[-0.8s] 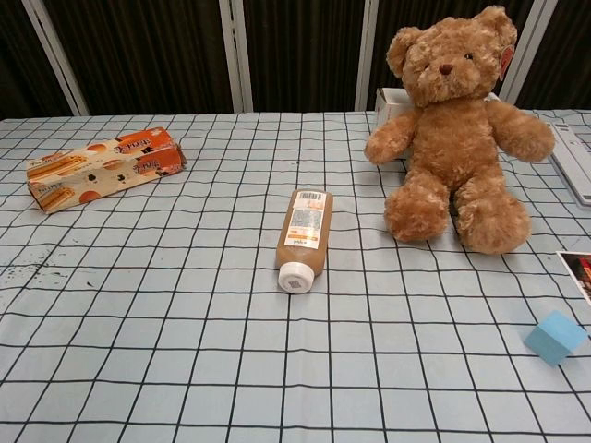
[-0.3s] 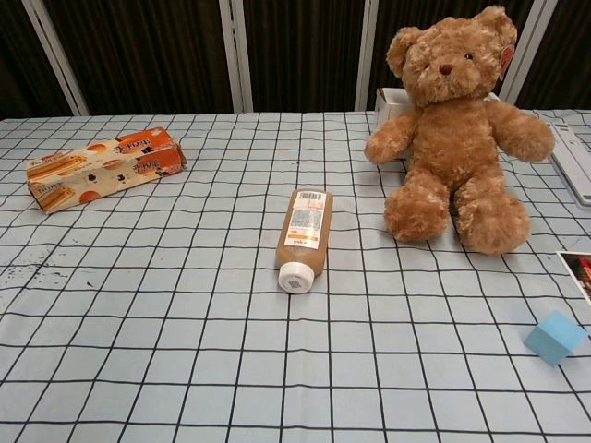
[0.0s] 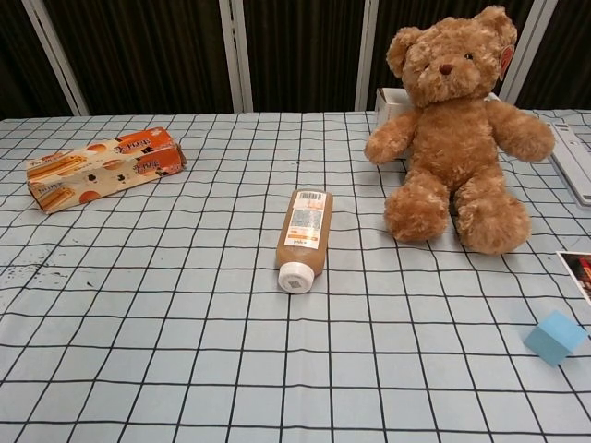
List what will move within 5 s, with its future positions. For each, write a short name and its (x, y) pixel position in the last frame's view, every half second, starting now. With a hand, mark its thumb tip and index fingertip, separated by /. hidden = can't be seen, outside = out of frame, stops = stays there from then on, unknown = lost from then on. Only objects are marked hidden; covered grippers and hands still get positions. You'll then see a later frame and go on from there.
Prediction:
black robot hand with orange thumb: outside outside (557, 140)/(549, 126) (556, 158)/(549, 132) (551, 169)/(546, 132) (530, 156)/(532, 116) (516, 142)/(526, 108) (514, 141)/(525, 112) (516, 150)/(528, 118) (517, 143)/(529, 114) (519, 145)/(531, 115)

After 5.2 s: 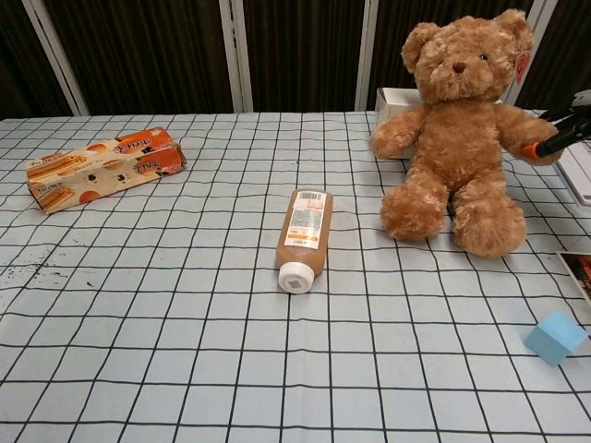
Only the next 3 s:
black robot hand with orange thumb: (523, 150)/(535, 118) (532, 153)/(544, 123) (532, 154)/(544, 123) (528, 152)/(541, 121) (526, 148)/(537, 116) (555, 180)/(559, 137) outside

